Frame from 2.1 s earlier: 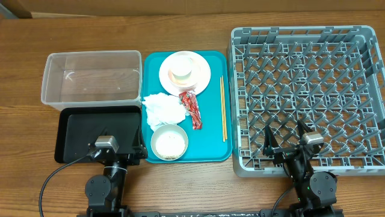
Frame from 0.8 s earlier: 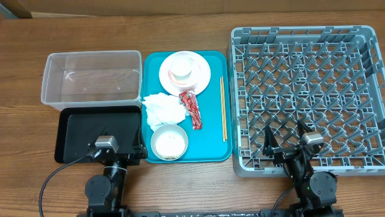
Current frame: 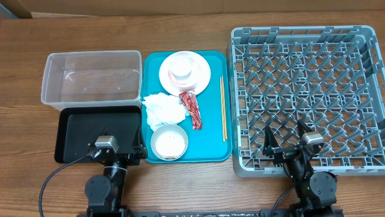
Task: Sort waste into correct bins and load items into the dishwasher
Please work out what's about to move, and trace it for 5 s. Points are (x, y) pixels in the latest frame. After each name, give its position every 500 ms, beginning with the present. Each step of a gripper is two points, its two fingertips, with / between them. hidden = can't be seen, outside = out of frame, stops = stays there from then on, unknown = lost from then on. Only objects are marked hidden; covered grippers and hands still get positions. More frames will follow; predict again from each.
crumpled white napkin: (164, 110) (164, 110) (164, 110) (164, 110) (164, 110) (164, 110) (164, 110) (164, 110) (165, 111) (167, 104) (145, 89)
robot's left gripper: (108, 128)/(138, 127) (108, 128)/(138, 127) (108, 128)/(138, 127) (123, 128)/(152, 135) (118, 151)/(150, 149) (145, 118)/(145, 118) (147, 112)/(166, 108) (155, 112)/(174, 107) (161, 113)/(178, 110) (169, 114)/(170, 114) (148, 72)/(148, 72)

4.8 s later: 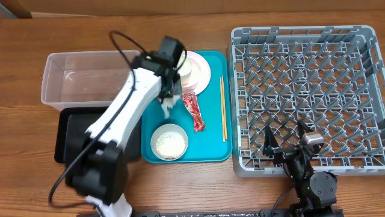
crumpled white napkin: (168, 96) (119, 81) stops
red foil wrapper: (193, 111) (188, 112) (188, 112) (188, 112) (188, 112) (188, 112) (188, 112) (188, 113) (188, 114) (167, 96) (108, 88)
robot's left gripper: (165, 92)/(165, 92) (120, 70)/(121, 70) (104, 76)/(104, 75) (99, 86)/(122, 77) (153, 88)/(153, 88) (189, 113)/(205, 113) (184, 119)/(199, 117) (186, 118)/(198, 117) (190, 120)/(190, 120) (171, 100)/(171, 100) (113, 88)/(113, 88)

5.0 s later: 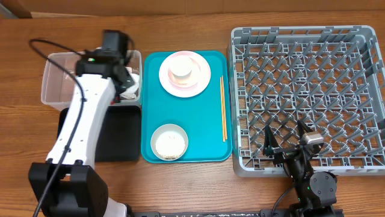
robot's left gripper: (113, 88)/(113, 88) (97, 86)/(97, 86) (93, 91)/(113, 80) (144, 106)/(144, 106) (192, 135)/(192, 135) (208, 147)/(209, 147) (204, 148)/(209, 149) (189, 148)/(196, 150) (186, 144)/(192, 146) (185, 145)/(190, 147) (184, 147)/(189, 148)

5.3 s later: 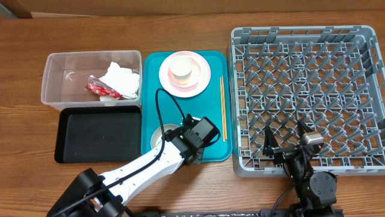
small white bowl: (169, 142) (169, 142) (168, 142) (168, 142) hidden (134, 128) (117, 123) (105, 124) (95, 118) stops
white rice: (170, 145) (170, 145) (169, 145) (168, 145) hidden (132, 131) (112, 128) (102, 141) (96, 145) stops
robot's left gripper: (184, 148)/(188, 149) (185, 148)/(187, 148) (185, 147)/(185, 147) (185, 147)/(185, 147) (182, 129)/(182, 129) (148, 121)/(148, 121) (125, 114)/(125, 114) (103, 120)/(103, 120) (88, 114)/(88, 114) (84, 114)/(84, 114) (85, 114)/(85, 114)

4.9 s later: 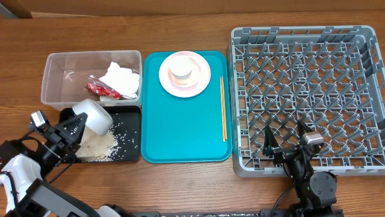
small white bowl: (93, 116) (102, 122) (125, 116) hidden hidden (171, 115) (174, 116) stops
robot's left gripper: (85, 114)/(85, 114) (91, 118)/(91, 118) (128, 104)/(128, 103) (189, 111)/(189, 111) (192, 116)/(192, 116) (190, 116)/(190, 116) (185, 117)/(192, 118) (154, 89)/(167, 88) (73, 90)/(105, 71) stops
robot's right gripper: (267, 126)/(296, 121) (267, 126)/(296, 121) (267, 126)/(296, 121) (267, 126)/(296, 121) (267, 126)/(296, 121) (267, 126)/(296, 121) (267, 126)/(296, 121) (267, 126)/(296, 121) (267, 126)/(296, 121) (262, 129)/(288, 121) (259, 138)/(280, 132)

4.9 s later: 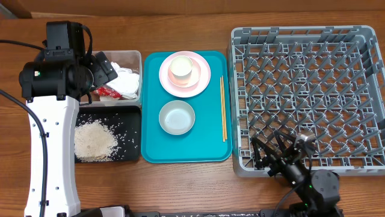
robot's right gripper: (253, 138)/(274, 131) (283, 141)/(315, 145) (274, 114)/(296, 120) (257, 108)/(277, 112) (218, 121)/(234, 122) (208, 117)/(222, 118) (207, 117)/(220, 117) (210, 114)/(223, 115) (212, 119)/(225, 119) (207, 124)/(223, 125) (209, 123)/(225, 123)

